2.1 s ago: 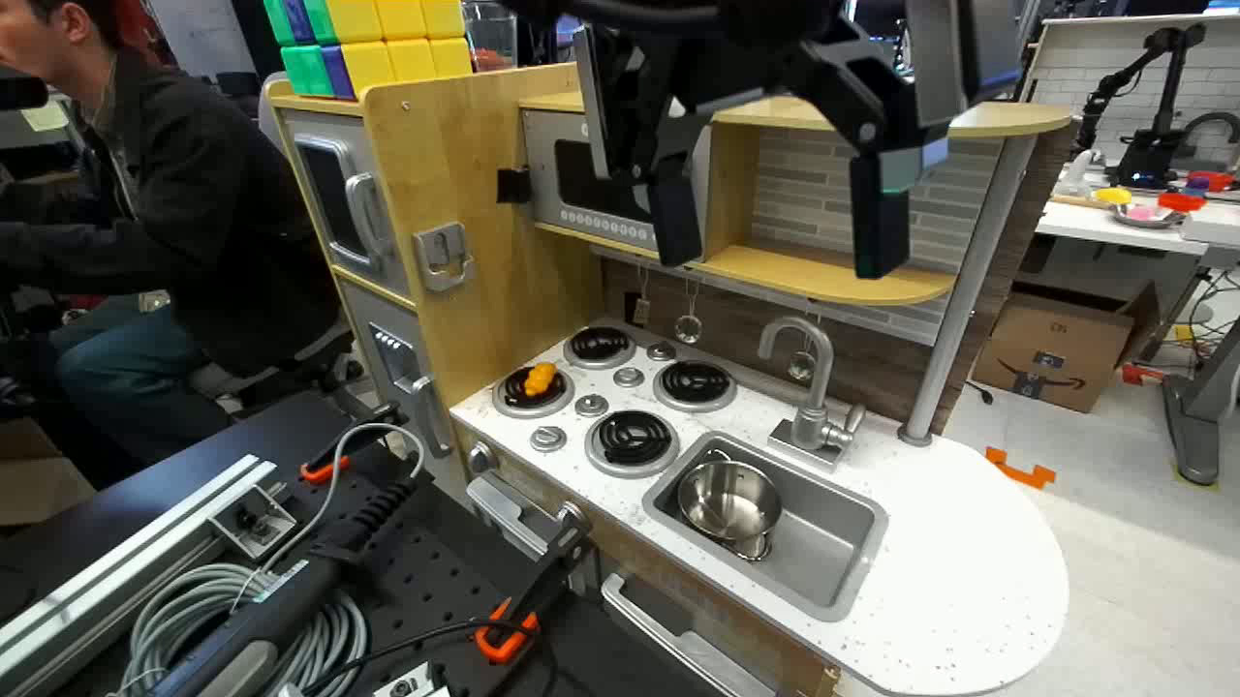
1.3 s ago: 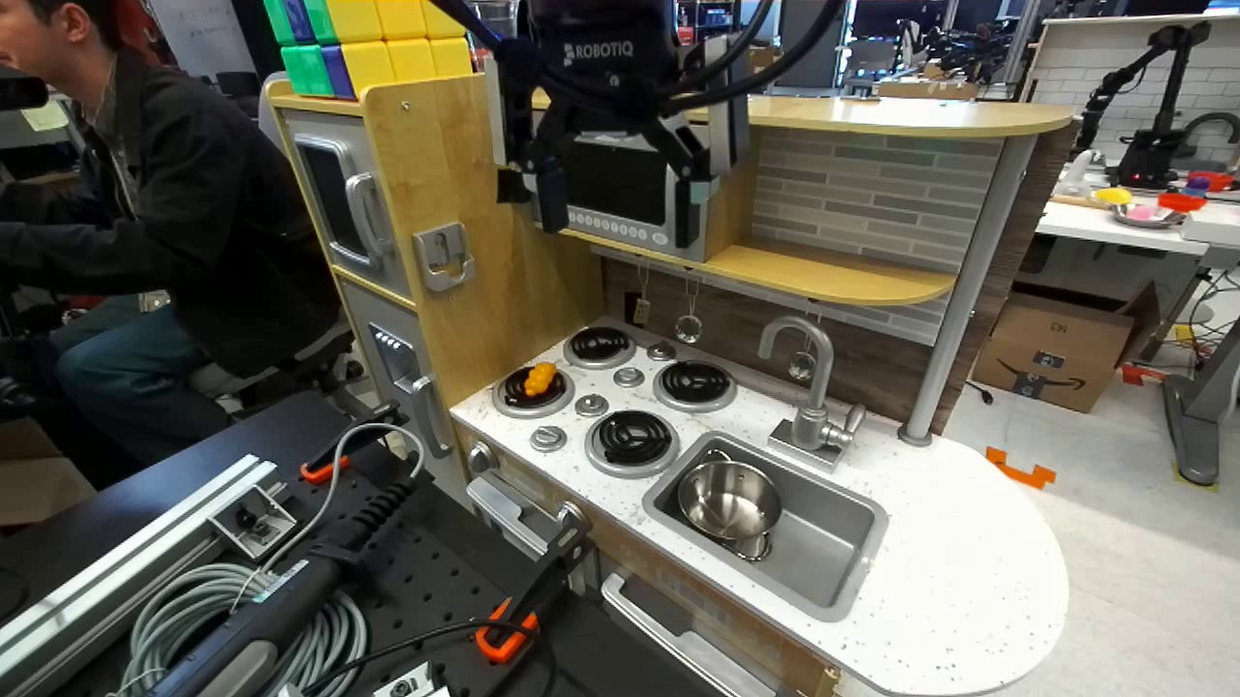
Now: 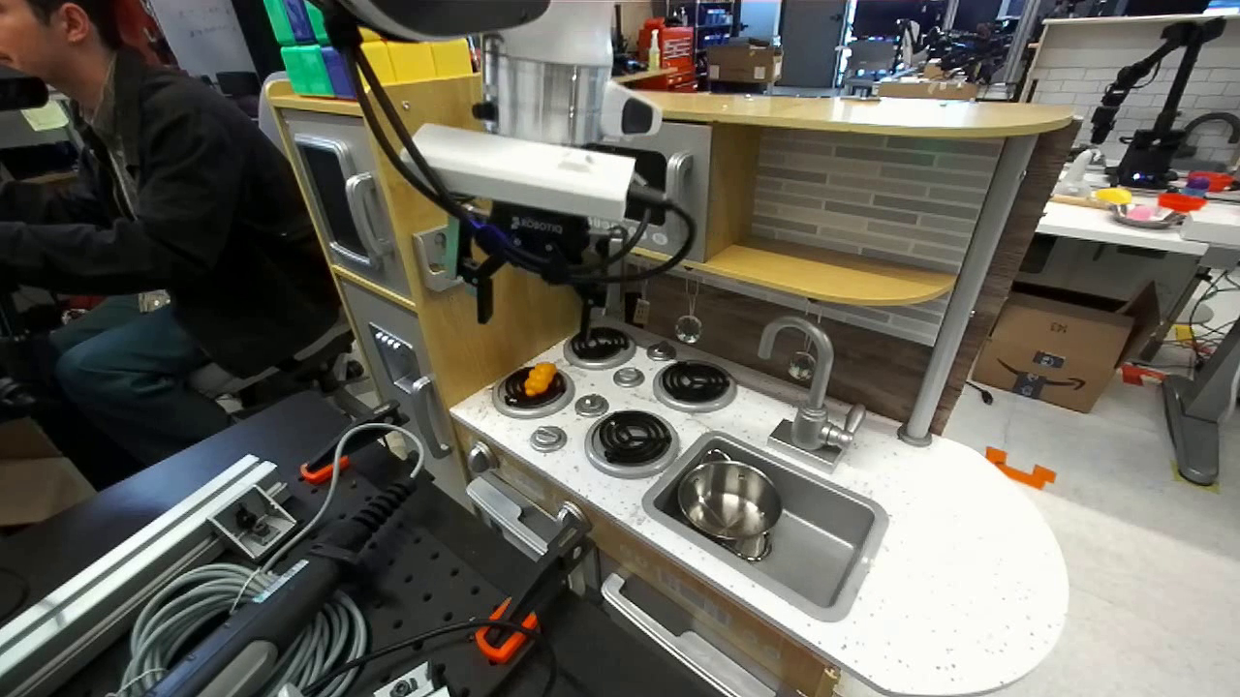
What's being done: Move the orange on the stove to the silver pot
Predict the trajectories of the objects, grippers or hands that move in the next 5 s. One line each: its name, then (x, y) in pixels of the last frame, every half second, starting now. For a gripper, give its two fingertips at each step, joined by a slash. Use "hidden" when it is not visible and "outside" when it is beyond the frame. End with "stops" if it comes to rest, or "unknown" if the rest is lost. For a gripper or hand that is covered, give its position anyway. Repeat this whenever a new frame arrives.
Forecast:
gripper: (582, 337)/(491, 321) (550, 302)/(484, 278) (560, 315)/(500, 293) (560, 343)/(499, 325) (566, 352)/(507, 339) (548, 355)/(490, 340) (563, 365)/(508, 349) stops

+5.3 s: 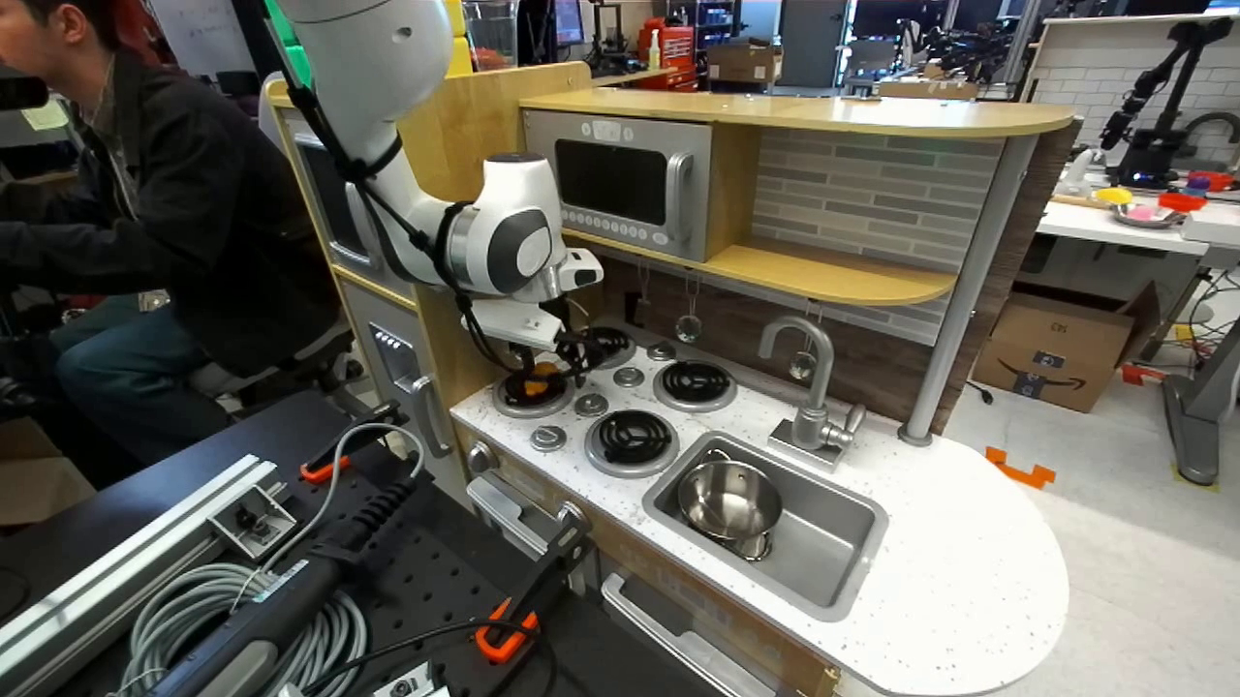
orange toy food piece: (541, 378) (560, 383) (594, 383) (601, 378) (601, 378) (601, 377) (602, 376) (609, 374) (655, 395) (694, 426) (726, 457)
gripper: (580, 384)/(533, 372) (595, 401)/(548, 388) (676, 418)/(623, 403) (690, 414)/(635, 400) (660, 405)/(608, 392) (623, 389)/(575, 378) (623, 391)/(589, 383) (611, 389)/(603, 387) (663, 418)/(658, 417) (695, 454)/(689, 452) (731, 498)/(724, 495)

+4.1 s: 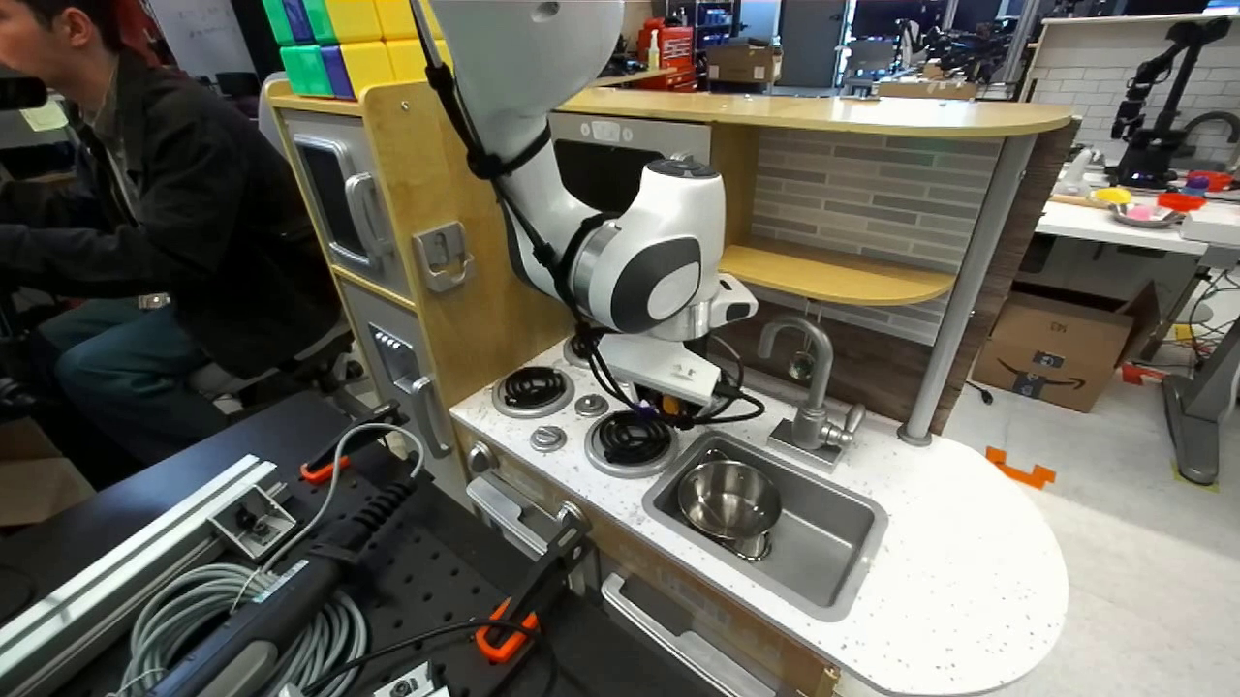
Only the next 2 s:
orange toy food piece: (670, 403) (703, 434) (731, 463) (737, 481) (741, 514)
gripper: (675, 425)/(669, 423) (704, 470)/(698, 467) (734, 502)/(728, 499) (742, 514)/(734, 511) (764, 517)/(720, 501)

